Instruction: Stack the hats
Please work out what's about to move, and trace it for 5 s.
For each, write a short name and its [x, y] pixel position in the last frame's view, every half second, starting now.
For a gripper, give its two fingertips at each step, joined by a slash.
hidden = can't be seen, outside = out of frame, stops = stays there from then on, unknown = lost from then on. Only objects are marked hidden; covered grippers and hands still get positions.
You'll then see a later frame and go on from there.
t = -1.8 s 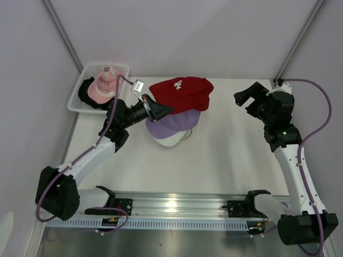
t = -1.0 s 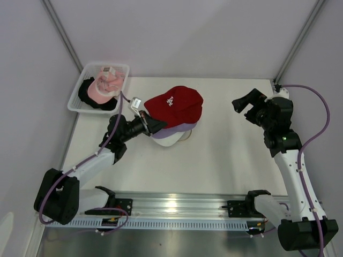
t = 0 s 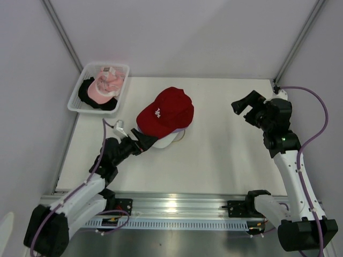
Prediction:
white cap: [167, 123] [167, 123] [167, 123] [167, 123] [169, 120] [169, 117] stops
robot's left gripper: [148, 142]/[157, 137] [136, 136]/[145, 130] [135, 125]/[144, 121] [138, 128]/[146, 123] [145, 123]/[145, 122] [146, 122]/[146, 122] [139, 135]/[146, 124] [93, 95]/[105, 81] [95, 104]/[98, 88] [97, 96]/[90, 82] [93, 83]/[89, 79]
robot's right gripper: [233, 103]/[248, 113] [234, 105]/[248, 114] [234, 106]/[248, 116] [234, 107]/[248, 116] [234, 107]/[248, 116] [234, 108]/[248, 118] [234, 109]/[248, 118] [233, 107]/[247, 116] [230, 106]/[245, 114] [229, 106]/[244, 115] [225, 108]/[240, 117]

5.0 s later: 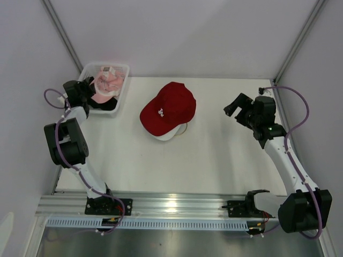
pink cap: [107, 84] [108, 82] [135, 58] [170, 57] [185, 77] [184, 84] [176, 75] [189, 69] [202, 73] [200, 79] [184, 90]
robot's left gripper: [93, 84]/[89, 79] [94, 80]/[94, 80] [109, 50]/[109, 50] [162, 56]/[162, 56] [177, 84]/[177, 84] [165, 98]/[165, 98] [166, 88]/[166, 88] [181, 68]/[181, 68] [193, 60]/[193, 60] [187, 64]/[187, 64] [161, 91]/[161, 91]
robot's right gripper: [225, 108]/[240, 117] [224, 109]/[239, 118] [231, 107]/[246, 115] [236, 110]/[252, 118] [237, 112]/[253, 120] [235, 110]/[250, 118] [231, 108]/[245, 115] [233, 109]/[248, 116] [233, 109]/[248, 116] [229, 100]/[244, 108] [203, 84]/[217, 89]

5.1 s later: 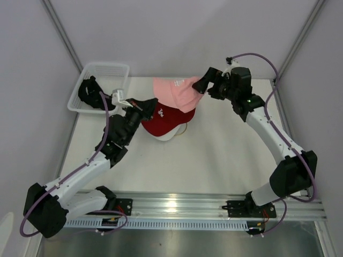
red cap: [169, 109] [163, 109] [162, 109] [161, 109] [161, 109] [161, 110] [161, 110] [159, 111] [154, 113] [151, 112] [151, 112]
pink cap: [178, 93] [167, 99] [165, 99] [165, 100] [167, 96] [172, 84] [174, 89] [161, 103] [155, 109] [151, 108] [151, 109]
white cap: [169, 117] [164, 117] [162, 117] [162, 117] [162, 117] [161, 117] [161, 117] [160, 118] [156, 120] [153, 119] [153, 119]
gold wire hat stand: [176, 124] [172, 124] [170, 124] [170, 125] [169, 125] [168, 125] [168, 125] [167, 125] [162, 126] [159, 124] [159, 124]
robot's left gripper: [156, 98]/[156, 98] [146, 113]/[150, 112] [132, 112]/[140, 106] [143, 99]/[148, 96] [149, 97]/[149, 97] [151, 86]/[151, 86] [162, 86]/[162, 86] [139, 112]/[139, 112] [136, 125]/[136, 125] [131, 125]/[131, 124] [94, 117]/[103, 102]
robot's right gripper: [193, 85]/[207, 90] [181, 94]/[185, 95] [178, 97]/[185, 96] [178, 99]/[185, 98] [178, 95]/[193, 93] [212, 81]/[229, 82] [209, 92]/[225, 94] [205, 98]/[221, 100] [199, 103]/[215, 104] [196, 107]/[212, 108] [196, 107]/[212, 108]

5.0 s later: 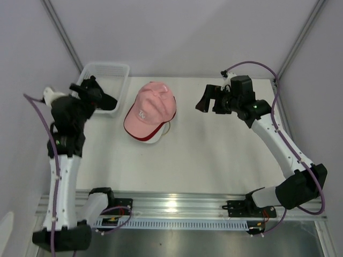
black cap: [96, 95] [96, 95] [96, 95] [98, 94] [112, 53] [145, 46] [157, 63] [155, 60] [161, 68] [162, 60] [157, 49]
robot's left gripper: [88, 107]/[98, 91] [89, 101]/[94, 85] [82, 97]/[91, 86] [88, 95]/[88, 95] [95, 41]/[95, 41] [131, 41]/[131, 41] [142, 57]/[142, 57] [137, 53]/[137, 53] [144, 64]/[144, 64] [110, 76]/[131, 71] [139, 104]/[138, 88]
robot's right gripper: [196, 107]/[212, 108] [199, 110]/[215, 112] [200, 112]/[216, 115] [199, 106]/[215, 109] [192, 53]/[204, 60] [170, 43]/[176, 54] [168, 40]/[169, 53] [169, 48]/[171, 64] [162, 37]/[163, 44] [154, 30]/[154, 30] [151, 30]/[151, 30]

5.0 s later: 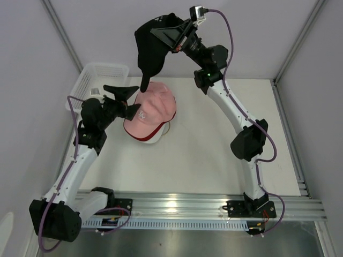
black cap: [156, 48] [152, 60] [151, 62] [151, 61] [154, 62] [160, 67] [156, 76] [151, 88] [148, 102] [146, 111] [150, 109]
robot's left gripper: [140, 103]/[138, 87] [144, 81]/[133, 68] [148, 98]/[136, 84] [161, 97]/[151, 85] [158, 92]/[149, 83] [148, 82]/[148, 82] [130, 79]/[130, 79] [114, 101]/[114, 101] [114, 119]/[114, 119] [116, 123]/[116, 123] [119, 117]/[119, 117]
robot's right gripper: [151, 30]/[151, 30] [144, 40]/[144, 40] [147, 34]/[147, 34] [144, 38]/[144, 38] [143, 47]/[143, 47] [150, 65]/[150, 65] [157, 70]/[157, 70] [164, 82]/[164, 82] [162, 91]/[163, 96] [180, 95]/[189, 97] [188, 104]/[198, 104]

